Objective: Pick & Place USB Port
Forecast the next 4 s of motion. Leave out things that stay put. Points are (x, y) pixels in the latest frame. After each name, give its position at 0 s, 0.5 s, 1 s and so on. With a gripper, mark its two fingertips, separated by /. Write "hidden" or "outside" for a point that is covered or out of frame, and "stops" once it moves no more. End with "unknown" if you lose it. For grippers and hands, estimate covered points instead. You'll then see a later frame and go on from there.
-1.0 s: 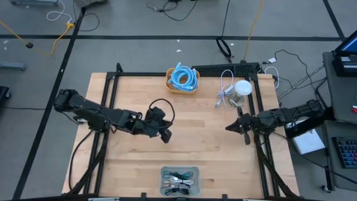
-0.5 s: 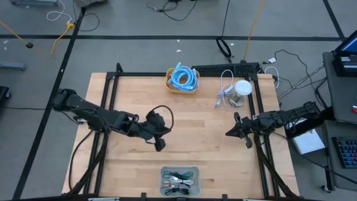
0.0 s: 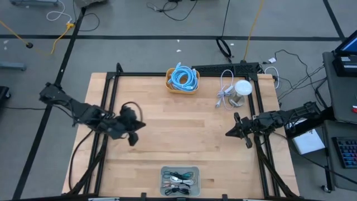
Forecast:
robot's left gripper: (147, 125)/(147, 125) (140, 131)/(140, 131) (138, 128)/(138, 128) stops

